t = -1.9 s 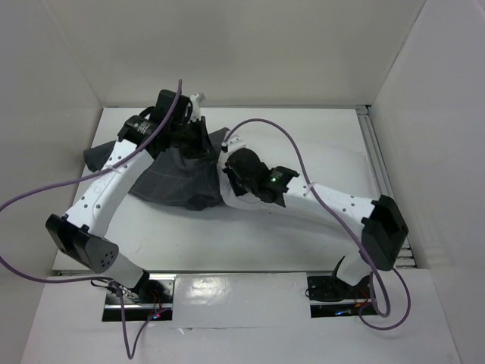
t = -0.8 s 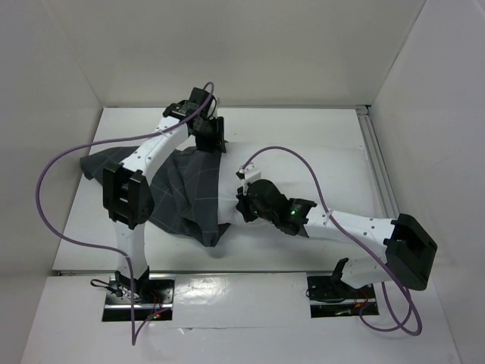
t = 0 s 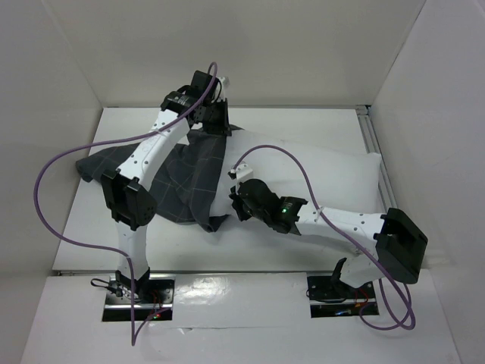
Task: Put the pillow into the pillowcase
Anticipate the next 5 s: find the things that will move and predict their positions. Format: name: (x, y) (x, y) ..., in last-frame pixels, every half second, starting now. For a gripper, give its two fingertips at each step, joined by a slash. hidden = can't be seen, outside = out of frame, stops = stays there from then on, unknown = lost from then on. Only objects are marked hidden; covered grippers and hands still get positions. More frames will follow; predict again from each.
white pillow: (296, 187) (294, 187) (294, 187) (294, 187) (296, 186) (298, 184) (296, 184) (291, 185) (289, 185) (288, 183) (285, 172)
dark grey checked pillowcase: (164, 177) (164, 179) (164, 179) (164, 178) (170, 173) (186, 159) (186, 159) (182, 158) (180, 157) (180, 155) (172, 151)
robot's left gripper: (230, 134)/(232, 134) (230, 137)/(232, 137) (218, 140)/(226, 140) (228, 131)/(228, 131) (251, 128)/(251, 128) (258, 124)/(272, 120) (188, 140)/(206, 136) (192, 195)/(209, 189) (185, 196)/(201, 190) (183, 202)/(198, 196) (199, 177)/(199, 177)
robot's right gripper: (234, 205)/(234, 205) (235, 204)/(235, 204) (235, 204)/(235, 204) (235, 205)/(235, 205) (236, 201)/(236, 201) (236, 194)/(236, 194) (232, 190)/(232, 190) (222, 191)/(222, 191) (222, 191)/(222, 191) (224, 185)/(224, 185) (222, 170)/(222, 170)

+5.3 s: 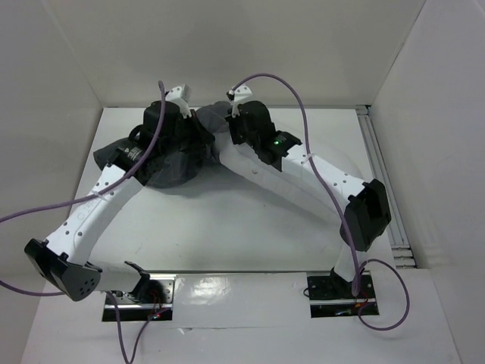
white pillow: (283, 165) (281, 166) (283, 175) (283, 184) (282, 183) (275, 182) (267, 181) (263, 178) (264, 173) (261, 167) (261, 167)
dark grey checked pillowcase: (167, 149) (166, 152) (172, 157) (175, 162) (173, 162) (174, 162) (179, 158) (188, 148) (183, 144) stops
robot's left gripper: (214, 138)/(214, 138) (215, 174)/(215, 174) (219, 141)/(219, 141) (186, 147)/(203, 145) (208, 153)/(228, 157) (210, 148)/(210, 148) (265, 128)/(265, 128) (258, 155)/(264, 156) (194, 143)/(219, 147) (175, 216)/(198, 212) (179, 207)/(198, 200)
robot's right gripper: (231, 127)/(231, 127) (220, 152)/(220, 152) (230, 141)/(230, 141) (224, 173)/(246, 166) (327, 153)/(353, 166) (325, 179)/(348, 193) (305, 162)/(305, 162) (296, 186)/(296, 186) (300, 145)/(326, 154) (272, 145)/(300, 144) (268, 162)/(295, 157)

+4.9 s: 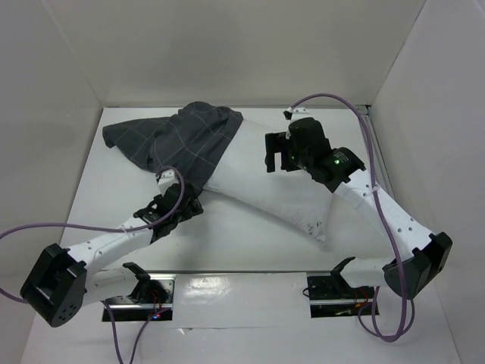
white pillow: (261, 167) (262, 167) (264, 164) (262, 152) (265, 173) (267, 198) (251, 168) (255, 155) (250, 156) (240, 152) (236, 162)
dark grey checked pillowcase: (180, 142) (181, 142) (185, 139) (181, 139) (176, 179) (173, 200) (149, 166) (158, 154) (155, 152) (158, 149) (162, 160)
robot's left gripper: (180, 211)/(199, 203) (188, 195)/(193, 193) (209, 177)/(209, 177) (252, 167)/(252, 167) (251, 153)/(251, 153) (238, 156)/(238, 156) (218, 111)/(241, 114) (191, 137)/(216, 140) (188, 142)/(199, 142) (241, 137)/(241, 137) (274, 151)/(274, 151)
robot's right gripper: (266, 160)/(294, 156) (273, 179)/(300, 173) (289, 203)/(290, 203) (286, 174)/(286, 174) (299, 157)/(299, 157) (302, 170)/(302, 170) (294, 113)/(318, 119) (319, 128)/(343, 138) (306, 158)/(328, 167) (284, 160)/(284, 160) (289, 151)/(290, 152)

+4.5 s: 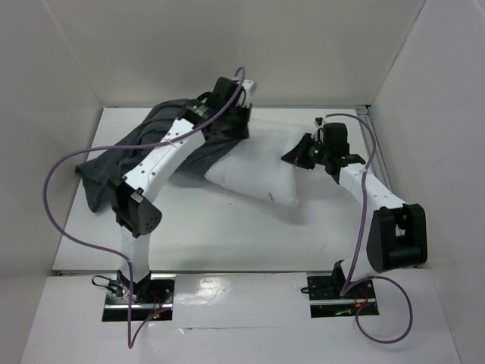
white pillow: (239, 152) (236, 162) (233, 173) (231, 181) (234, 169) (237, 157) (236, 155) stops
dark grey checked pillowcase: (159, 149) (162, 161) (165, 173) (168, 181) (180, 160) (191, 141) (188, 140) (187, 140) (187, 140) (185, 139) (184, 137)
robot's left gripper: (250, 137)/(250, 137) (272, 153)/(272, 153) (231, 144)/(254, 150) (161, 206)/(176, 202) (195, 163)/(209, 164) (198, 179)/(200, 179) (199, 209)/(221, 212) (197, 189)/(215, 188) (202, 186)/(203, 186) (201, 194)/(223, 196) (199, 189)/(215, 190)
robot's right gripper: (282, 158)/(283, 158) (289, 155)/(290, 155) (275, 170)/(295, 176) (268, 173)/(292, 172) (279, 179)/(279, 179) (284, 173)/(284, 173) (280, 168)/(282, 169) (280, 168)/(282, 168) (280, 167)/(282, 168) (274, 166)/(286, 169) (273, 165)/(287, 168)

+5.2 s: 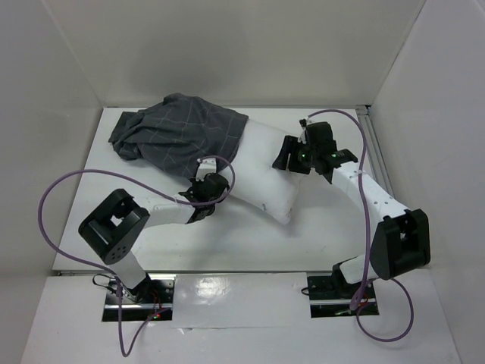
white pillow: (234, 153) (235, 153) (237, 151) (233, 151) (227, 167) (230, 178) (241, 159) (243, 151) (240, 149) (237, 146) (226, 155)
dark grey checked pillowcase: (184, 136) (184, 137) (185, 135) (181, 143) (174, 165) (170, 174) (181, 153) (186, 145) (183, 142) (182, 136) (187, 148)
robot's left gripper: (200, 189)/(205, 189) (201, 186)/(201, 186) (216, 177)/(216, 177) (263, 157)/(263, 157) (246, 164)/(246, 164) (238, 127)/(251, 127) (213, 101)/(224, 102) (218, 145)/(240, 149) (221, 137)/(243, 140) (254, 139)/(254, 139) (284, 134)/(284, 134)
robot's right gripper: (273, 165)/(287, 168) (280, 169)/(304, 173) (275, 200)/(280, 201) (273, 181)/(273, 181) (303, 188)/(304, 188) (284, 184)/(287, 186) (315, 127)/(333, 142) (317, 152)/(338, 165) (300, 167)/(319, 178) (288, 167)/(288, 167) (284, 148)/(284, 148)

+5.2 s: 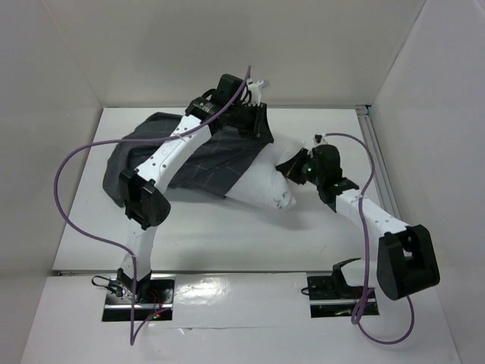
white pillow: (223, 162) (209, 163) (208, 163) (208, 163) (213, 158) (212, 149) (240, 178) (234, 173) (239, 169) (243, 167) (250, 159)
dark grey checked pillowcase: (186, 157) (165, 160) (164, 160) (164, 159) (167, 155) (177, 152) (188, 175) (186, 160) (195, 150) (196, 147) (205, 141)
robot's left gripper: (272, 141)/(275, 141) (210, 177)/(229, 179) (183, 224)/(204, 221) (192, 210)/(198, 208) (218, 186)/(218, 186) (270, 154)/(270, 154) (259, 148)/(259, 148) (244, 135)/(262, 135) (230, 107)/(248, 110) (240, 143)/(261, 150) (237, 147)/(257, 154)
robot's right gripper: (276, 167)/(276, 167) (276, 149)/(294, 158) (281, 159)/(301, 166) (279, 165)/(300, 170) (264, 195)/(265, 195) (268, 167)/(268, 167) (293, 180)/(293, 180) (282, 174)/(299, 178) (315, 140)/(338, 152) (316, 147)/(339, 159) (322, 149)/(347, 160)

